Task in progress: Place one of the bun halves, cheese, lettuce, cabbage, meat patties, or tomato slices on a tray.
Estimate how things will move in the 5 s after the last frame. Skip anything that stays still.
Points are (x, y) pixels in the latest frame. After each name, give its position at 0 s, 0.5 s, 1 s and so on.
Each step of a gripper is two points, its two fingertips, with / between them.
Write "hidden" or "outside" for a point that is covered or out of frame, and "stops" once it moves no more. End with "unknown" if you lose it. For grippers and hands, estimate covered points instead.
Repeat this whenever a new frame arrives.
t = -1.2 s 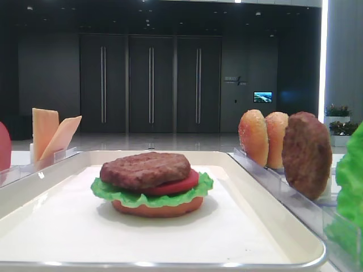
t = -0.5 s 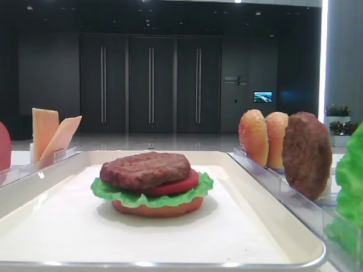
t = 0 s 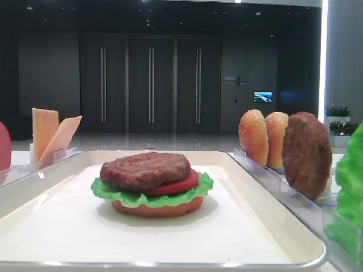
orange cheese slice: (60, 141) (60, 141) (60, 141) (60, 141) (60, 141) (60, 141) (70, 96) (47, 98) (96, 88) (155, 91) (164, 122)
robot's left gripper: outside outside outside (35, 72)/(64, 71) (55, 78)/(84, 77) (59, 135)/(86, 135) (72, 83)/(74, 83) (62, 77)/(65, 76) (108, 85)/(111, 84) (170, 78)/(172, 76) (164, 114)/(167, 112)

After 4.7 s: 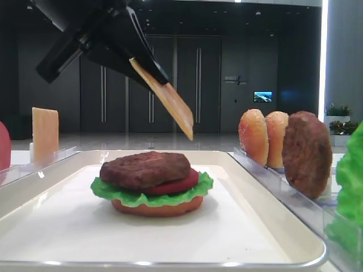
orange cheese slice: (164, 98) (164, 134) (160, 134) (158, 135) (148, 156) (146, 159) stops
robot's left gripper: (164, 87)/(167, 85) (164, 121)/(166, 120) (160, 122)/(162, 120) (148, 128)/(164, 114) (75, 102)/(113, 73) (4, 28)/(37, 24) outside outside stops

